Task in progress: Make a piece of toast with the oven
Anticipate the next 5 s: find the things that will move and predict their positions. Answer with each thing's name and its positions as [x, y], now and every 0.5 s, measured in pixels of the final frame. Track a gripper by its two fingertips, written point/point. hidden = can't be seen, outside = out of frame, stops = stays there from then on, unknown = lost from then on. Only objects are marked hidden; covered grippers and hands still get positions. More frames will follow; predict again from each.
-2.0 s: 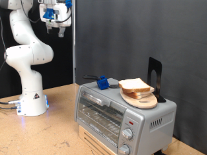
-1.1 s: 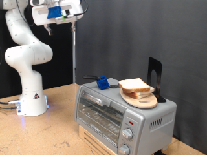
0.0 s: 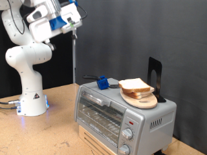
glass oven door with gray handle: [99, 118] [99, 118] [99, 118] [99, 118] [99, 118] [99, 118] [99, 118] [97, 120] [93, 123] [91, 126] [90, 126]
gripper: [57, 48]/[72, 41] [59, 66]/[75, 59] [60, 78]/[76, 72] [65, 81]/[80, 73] [71, 95]/[87, 88] [74, 99]/[89, 92] [75, 100]/[90, 93] [70, 99]/[86, 94] [57, 104]/[75, 102] [51, 116]/[69, 115] [54, 118]/[71, 114]

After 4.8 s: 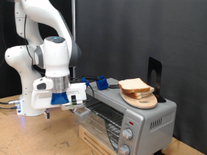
glass oven door with gray handle: [90, 126] [91, 125] [92, 124] [92, 124] [91, 125] [91, 125] [85, 133] [77, 145] [77, 147] stops
gripper: [52, 117]/[70, 115] [56, 117]/[73, 112] [58, 110]/[75, 105] [56, 110]/[74, 105] [54, 110]/[71, 106] [52, 110]/[70, 106] [45, 111]/[63, 108] [44, 116]/[63, 114] [46, 117]/[64, 114] [43, 112]/[61, 108] [27, 110]/[45, 102]

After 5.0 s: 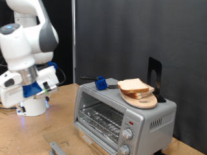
gripper: [27, 110]/[45, 102] [23, 96]/[40, 84] [28, 85]/[44, 74] [50, 68]/[59, 61] [63, 59]/[68, 51] [85, 46]/[84, 42] [93, 38]/[91, 34] [92, 39]/[90, 35] [97, 50]/[94, 47] [96, 61]/[94, 57] [97, 73]/[96, 68]

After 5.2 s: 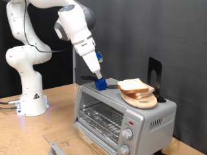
spatula with blue grip block: [102, 83] [102, 83] [102, 83] [102, 83] [102, 83] [102, 82] [103, 77] [100, 65] [99, 60] [93, 59] [85, 63]
gripper: [100, 76]/[98, 71] [101, 81]/[99, 76] [101, 85]/[99, 79] [102, 86]/[100, 80] [103, 86]/[101, 80] [102, 84]/[101, 81] [103, 79]/[102, 76] [100, 68]/[99, 65] [101, 61]/[102, 57] [89, 61]/[89, 57] [83, 63]/[85, 59]

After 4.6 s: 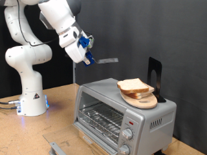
spatula with blue grip block: [91, 59] [83, 65] [76, 70] [71, 75] [72, 81] [77, 84] [82, 83] [86, 84] [91, 84] [93, 81] [94, 80]
gripper: [89, 62]/[90, 58] [80, 63]/[83, 59] [66, 73]/[70, 69] [63, 78]/[67, 73] [65, 85]/[69, 80] [71, 87]/[75, 82] [77, 87]/[80, 83] [81, 89]/[85, 84] [85, 87]/[88, 82] [89, 84]/[92, 80] [90, 83]/[93, 78]

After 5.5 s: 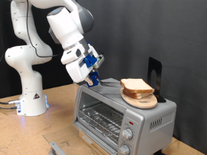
spatula with blue grip block: [98, 79] [103, 81] [108, 82] [113, 83] [116, 83] [116, 80] [111, 75] [95, 76] [80, 77] [65, 82] [53, 96]
slice of white bread: [136, 86] [136, 86] [136, 86] [138, 87] [140, 85] [140, 81] [134, 74] [118, 73] [103, 74] [90, 80] [78, 93]
gripper: [93, 82]/[96, 78] [97, 84]/[100, 80] [103, 85]/[106, 81] [108, 86]/[111, 82] [111, 86]/[114, 82] [112, 83]/[114, 78] [106, 77]/[108, 73] [92, 79]/[92, 74] [69, 79]/[70, 74] [63, 82]/[64, 76] [43, 96]/[46, 90]

